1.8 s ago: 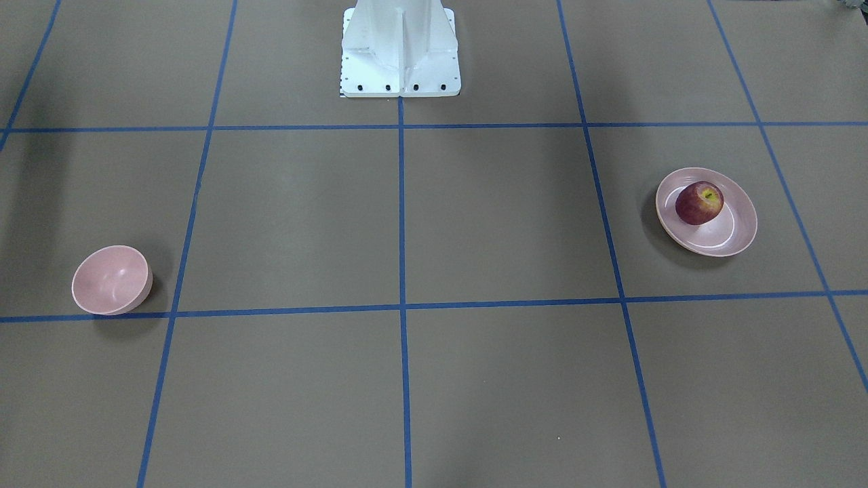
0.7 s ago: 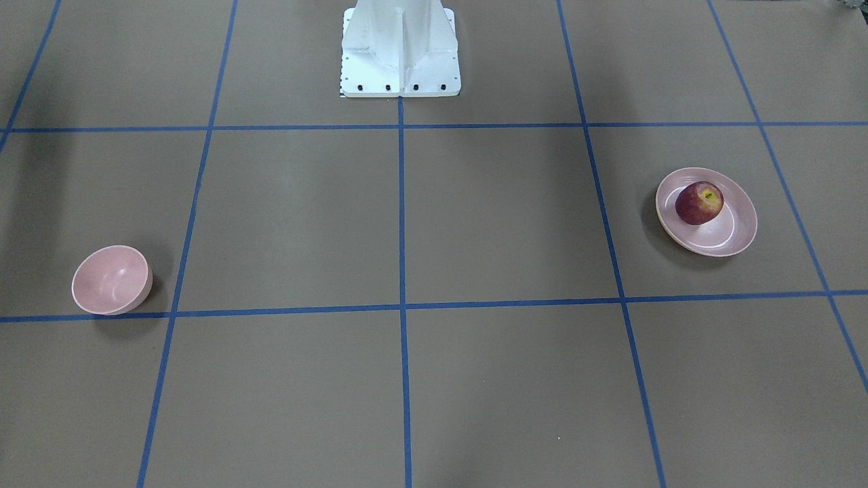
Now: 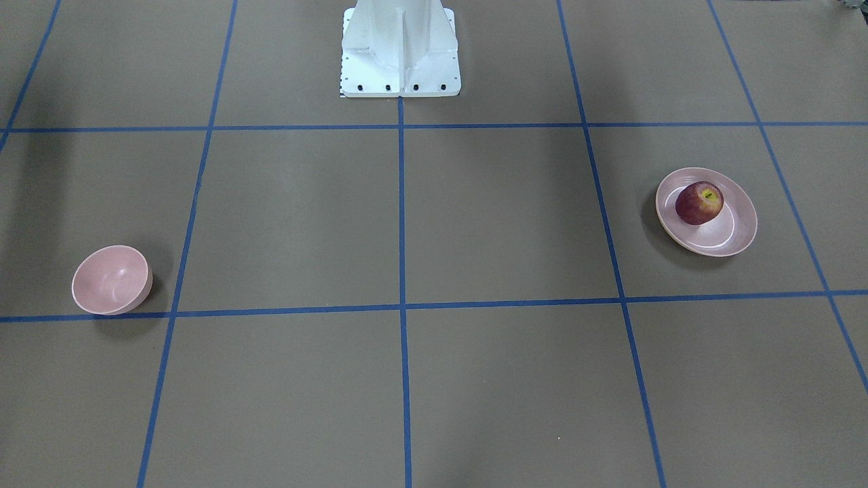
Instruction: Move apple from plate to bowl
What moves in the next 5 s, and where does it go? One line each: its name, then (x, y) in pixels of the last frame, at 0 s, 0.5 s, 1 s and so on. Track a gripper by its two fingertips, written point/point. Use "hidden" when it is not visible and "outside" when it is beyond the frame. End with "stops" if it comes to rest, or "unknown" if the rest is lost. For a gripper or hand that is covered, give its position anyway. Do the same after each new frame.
pink bowl: (113, 281) (113, 281) (113, 281) (113, 281) (113, 280) (114, 278) (115, 277) (194, 270) (291, 263) (381, 255) (407, 248)
robot's right gripper: outside outside outside (23, 227)/outside (95, 270)/(43, 274) (104, 279)/(56, 280) (94, 281)/(79, 281) (105, 265)/(103, 266) (228, 257)/(226, 258) (356, 255)/(353, 255) (380, 245)/(378, 245)

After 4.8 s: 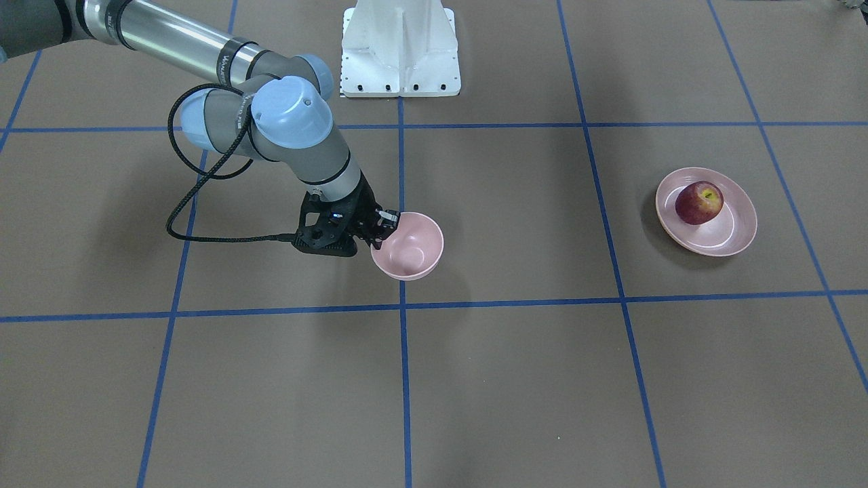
robot's left gripper: outside outside outside outside (815, 171)/(770, 173) (755, 194)/(712, 200) (739, 200)/(697, 207) (728, 200)/(687, 206) (721, 200)/(681, 206) (718, 201)/(677, 206) (706, 198)/(671, 202)
robot's right gripper: (378, 246)/(376, 246) (377, 247)/(375, 247) (383, 248)/(368, 246) (379, 234)/(335, 229) (283, 220)/(234, 216) (237, 221)/(188, 216) stops

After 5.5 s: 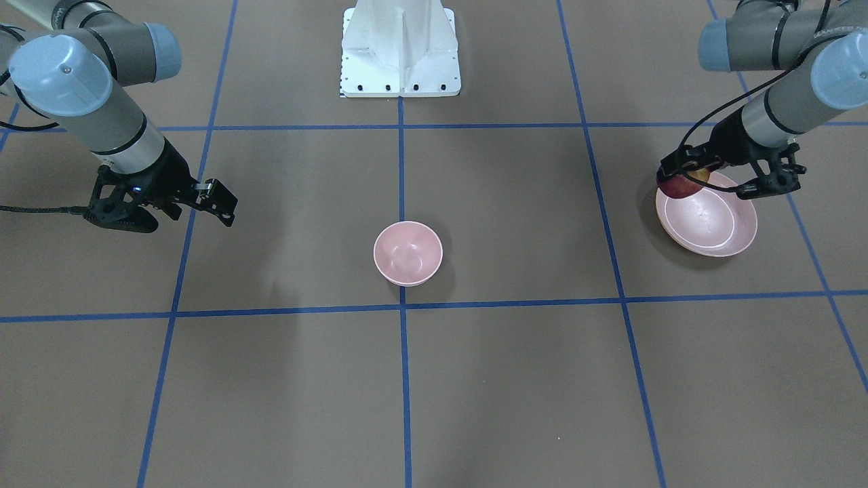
red apple: (684, 178) (586, 203) (489, 229) (419, 249) (411, 254) stops
robot's left gripper: (697, 174)/(661, 178) (623, 169)/(583, 174) (490, 200)/(447, 209) (437, 241)/(395, 250) (427, 245)/(386, 253) (427, 245)/(386, 253) (429, 244)/(385, 253) (428, 239)/(380, 248) (501, 224)/(452, 229) (673, 222)/(619, 219) (825, 197)/(769, 189)
robot's right gripper: (231, 222)/(183, 217) (215, 222)/(166, 217) (161, 226)/(109, 224) (147, 226)/(95, 224) (147, 226)/(95, 224) (147, 226)/(95, 224) (147, 226)/(95, 224) (144, 226)/(93, 224) (105, 226)/(52, 226) (43, 225)/outside (20, 224)/outside

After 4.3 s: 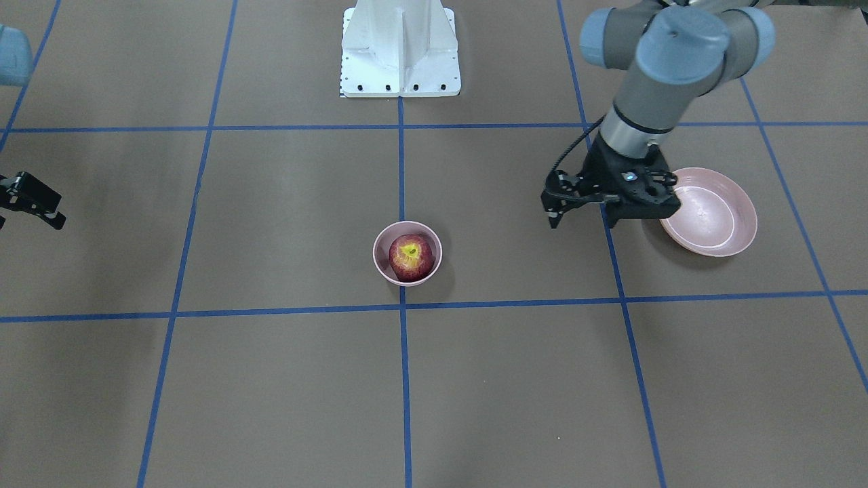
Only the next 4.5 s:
robot's left gripper: (603, 224)/(552, 224) (779, 212)/(723, 204) (864, 173)/(810, 166) outside/(819, 155) outside/(819, 155) outside/(843, 151) stops
robot's right gripper: (63, 225)/(7, 226) (25, 225)/outside (18, 222)/outside (16, 220)/outside (15, 217)/outside (2, 214)/outside outside stops

